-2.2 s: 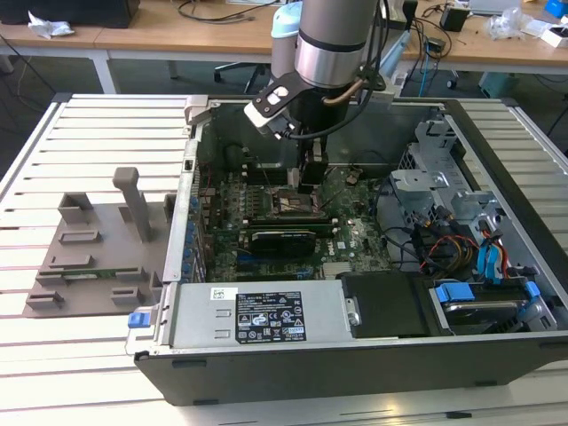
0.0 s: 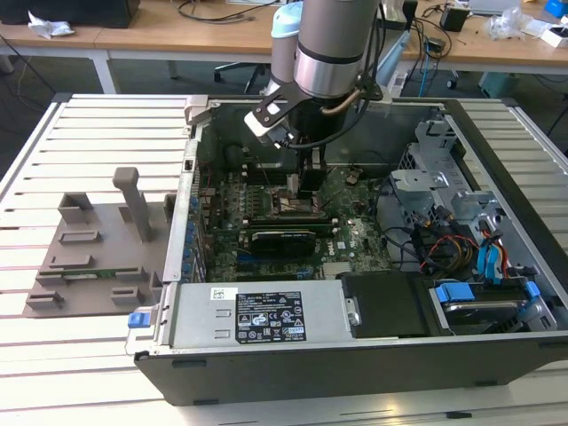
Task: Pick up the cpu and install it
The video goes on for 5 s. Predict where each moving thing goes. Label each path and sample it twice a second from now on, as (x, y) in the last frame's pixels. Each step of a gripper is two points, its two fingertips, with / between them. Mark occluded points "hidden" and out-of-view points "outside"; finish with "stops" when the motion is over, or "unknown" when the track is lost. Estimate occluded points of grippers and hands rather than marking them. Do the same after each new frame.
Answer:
square silver CPU: (303, 185) (302, 185) (302, 186) (301, 187) (301, 189) (299, 191) (297, 195) stops
gripper: (303, 198)/(301, 178) (303, 199)/(301, 179) (302, 200)/(301, 180) (302, 201)/(301, 181) (302, 203)/(300, 183) (301, 203)/(300, 183) (297, 208)/(295, 189) (296, 210)/(294, 191) stops

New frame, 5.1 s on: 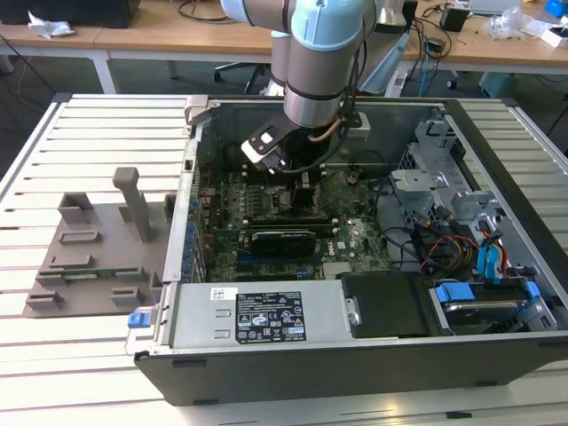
gripper: (295, 213)/(292, 191) (295, 212)/(292, 190) (295, 211)/(292, 190) (295, 208)/(293, 186) (295, 201)/(294, 189) (295, 194)/(294, 191) (295, 190)/(295, 190) (295, 187)/(295, 187) (296, 185)/(296, 185) (296, 182)/(296, 182) (296, 179)/(296, 179)

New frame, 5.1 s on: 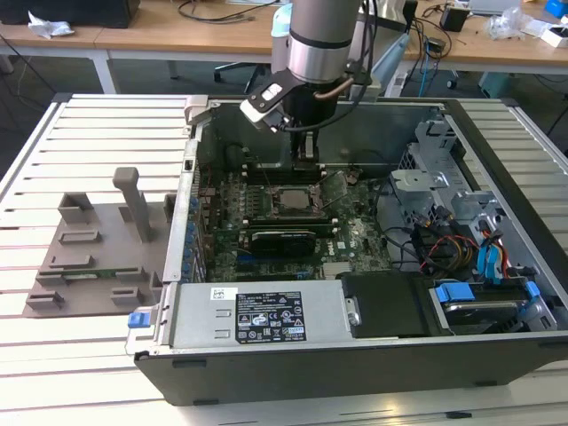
gripper: (297, 178)/(296, 178) (298, 170)/(297, 169) (298, 166)/(298, 166) (298, 166)/(298, 166) (298, 166)/(298, 165) (300, 166)/(300, 165) (310, 165)/(310, 165) (322, 165)/(322, 165) (329, 165)/(329, 165) (338, 165)/(338, 165) (345, 165)/(345, 165)

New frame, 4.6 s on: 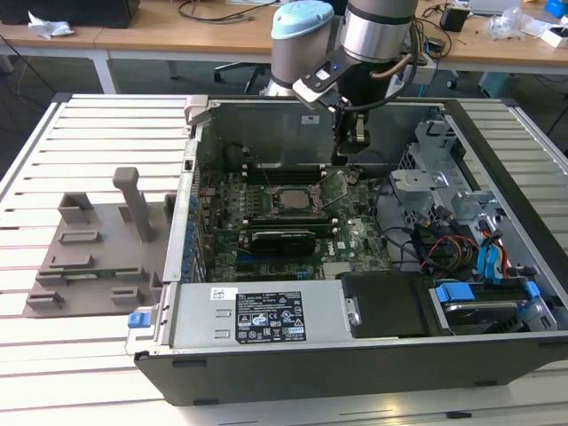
gripper: (339, 165)/(339, 165) (346, 165)/(346, 165) (352, 165)/(352, 165) (359, 165)/(359, 165) (367, 165)/(367, 165) (371, 166)/(371, 165) (372, 167)/(372, 166) (373, 168)/(373, 168) (373, 169)/(373, 169) (374, 170)/(374, 170) (374, 174)/(374, 174)

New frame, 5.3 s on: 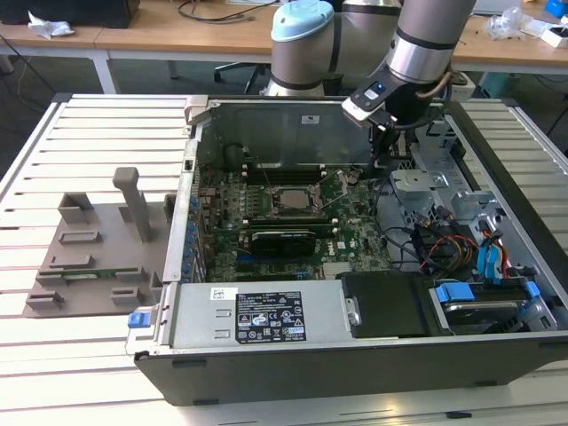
metal CPU socket load plate: (332, 189) (332, 189) (332, 189) (332, 189) (332, 189) (331, 188) (330, 187) (327, 186) (323, 185) (318, 185) (313, 188)
gripper: (373, 176)/(373, 176) (366, 176)/(366, 176) (362, 178)/(362, 178) (356, 182)/(356, 182) (356, 182)/(356, 182) (352, 182)/(352, 182) (346, 182)/(346, 182) (341, 182)/(341, 182) (337, 182)/(337, 182) (332, 183)/(332, 182) (327, 183)/(327, 182)

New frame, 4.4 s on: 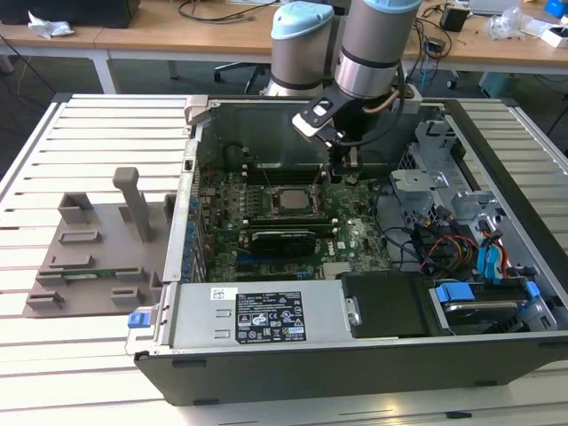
metal CPU socket load plate: (319, 185) (314, 188) (309, 191) (303, 194) (298, 197) stops
gripper: (333, 182)/(332, 182) (328, 183)/(328, 182) (323, 183)/(323, 182) (314, 183)/(314, 183) (308, 183)/(308, 183) (304, 183)/(304, 183) (300, 183)/(300, 183) (295, 183)/(295, 183) (289, 183)/(289, 183) (284, 183)/(284, 183) (281, 186)/(281, 186)

